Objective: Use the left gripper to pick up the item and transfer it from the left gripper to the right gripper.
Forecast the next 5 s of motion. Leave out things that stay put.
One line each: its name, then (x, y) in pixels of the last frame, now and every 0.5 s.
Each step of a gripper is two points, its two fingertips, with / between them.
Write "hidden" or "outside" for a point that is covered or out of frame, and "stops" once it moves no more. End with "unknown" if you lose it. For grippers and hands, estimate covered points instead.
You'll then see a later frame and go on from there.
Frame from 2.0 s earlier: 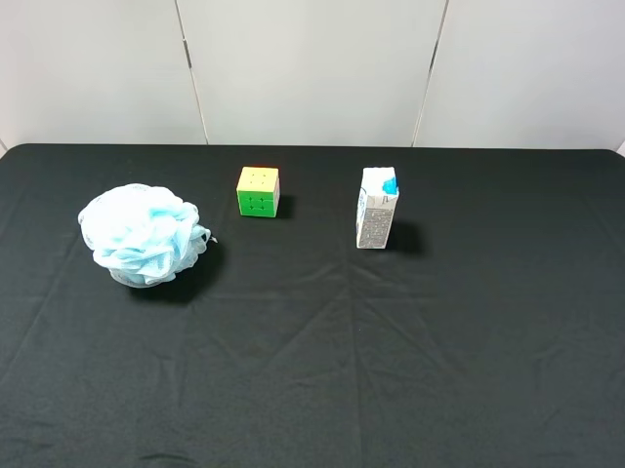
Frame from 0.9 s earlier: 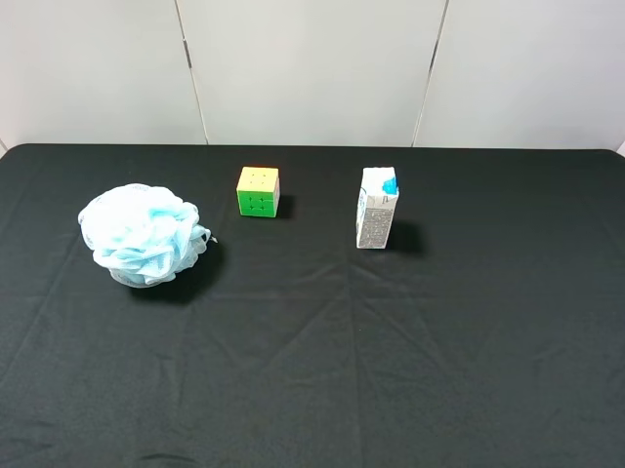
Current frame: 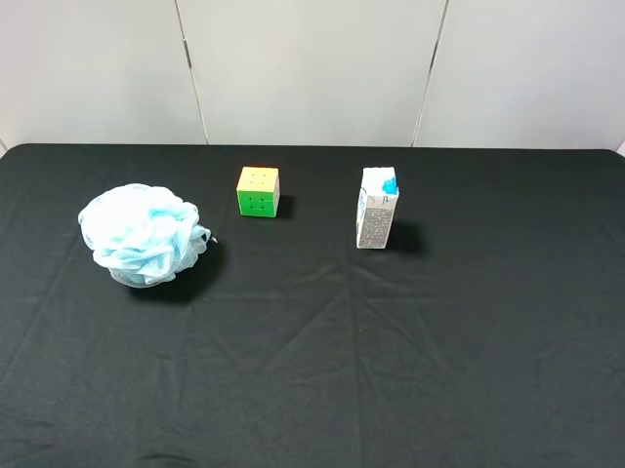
light blue bath pouf: (145, 235) (145, 235) (145, 235) (145, 235) (149, 237) (155, 238) (156, 236) (154, 206) (136, 172) (107, 151) (96, 139)
left gripper: outside outside (80, 216)/(85, 208) (119, 242)/(125, 232) (160, 265)/(159, 244) (170, 273)/(159, 227) (164, 271)/(170, 248) (161, 244)/(172, 229) (142, 218)/(155, 201) (113, 201)/(126, 181) (98, 191)/(108, 170)

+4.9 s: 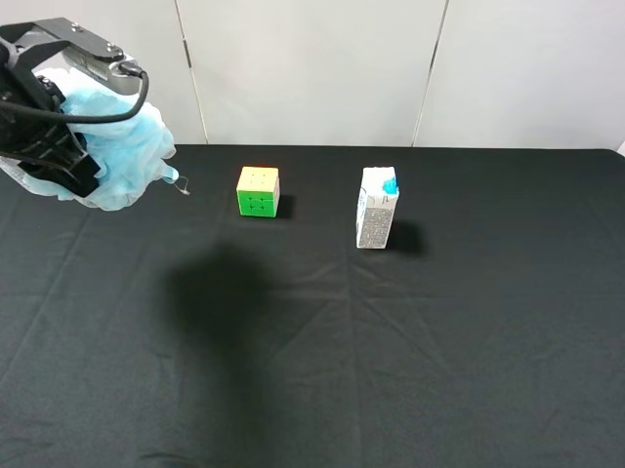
light blue bath pouf: (90, 139) (126, 134) (202, 125) (274, 150) (307, 211) (316, 219) (316, 219) (316, 218) (313, 218) (307, 217) (303, 216)
left gripper: (93, 191)/(103, 171) (127, 189)/(134, 166) (188, 185)/(196, 158) (249, 206)/(258, 173) (276, 247)/(289, 205) (281, 253)/(294, 210) stops
right gripper: outside outside outside outside outside outside (533, 246)/(589, 146) (451, 213)/(502, 105) (370, 224)/(416, 106) (305, 259)/(347, 132) (272, 269)/(314, 142)

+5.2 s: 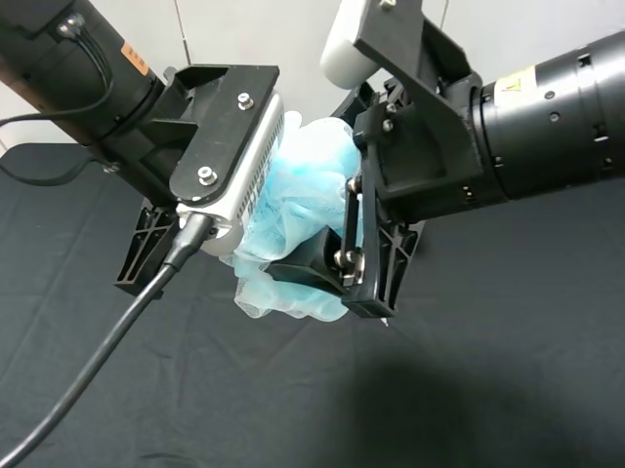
light blue bath pouf: (302, 216) (302, 220) (304, 213) (303, 212) (297, 213) (286, 211) (279, 209) (274, 206) stops
left gripper: (279, 254)/(292, 211) (280, 252)/(292, 209) (284, 250)/(296, 206) (281, 266)/(304, 189) (270, 284)/(302, 167) (252, 280)/(277, 161) (163, 272)/(182, 155) (76, 263)/(89, 149) (14, 256)/(24, 144) outside outside
right gripper: (266, 270)/(309, 143) (250, 278)/(294, 156) (257, 254)/(278, 191) (258, 252)/(277, 193) (258, 251)/(276, 192) (256, 248)/(274, 191) (255, 245)/(273, 191) (254, 242)/(271, 190) (253, 238)/(272, 188) (252, 233)/(272, 187) (252, 233)/(273, 187)

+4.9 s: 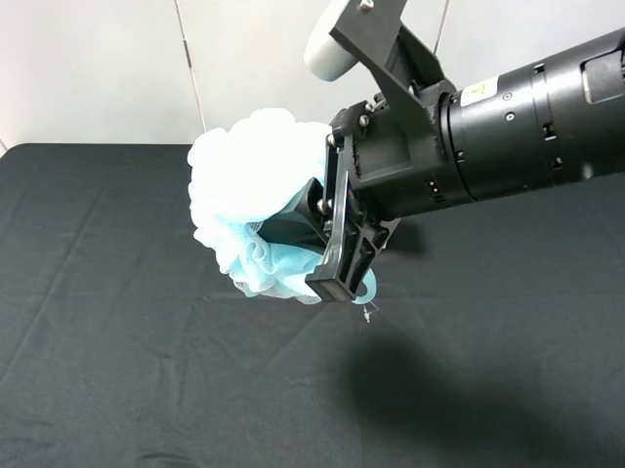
light blue bath pouf: (274, 204) (274, 205) (274, 205) (312, 206) (350, 207) (388, 209) (461, 235) (496, 258) (496, 268) (494, 272) (503, 271)
right gripper: (252, 233)/(272, 187) (251, 231)/(273, 187) (251, 231)/(273, 187) (289, 225)/(310, 189) (327, 220)/(346, 191) (365, 214)/(382, 193) (430, 230)/(449, 217) (466, 253)/(485, 247) (463, 273)/(520, 261) (464, 258)/(531, 243) (482, 221)/(556, 201)

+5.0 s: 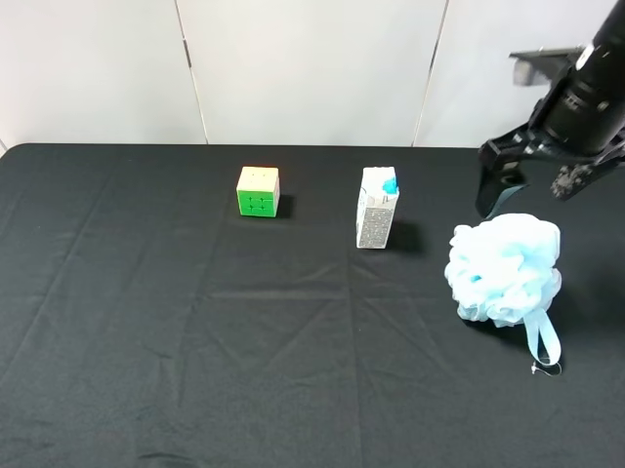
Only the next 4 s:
right gripper: (483, 217)/(558, 197) (554, 187)/(610, 165) (603, 181)/(623, 161) outside outside outside outside outside outside

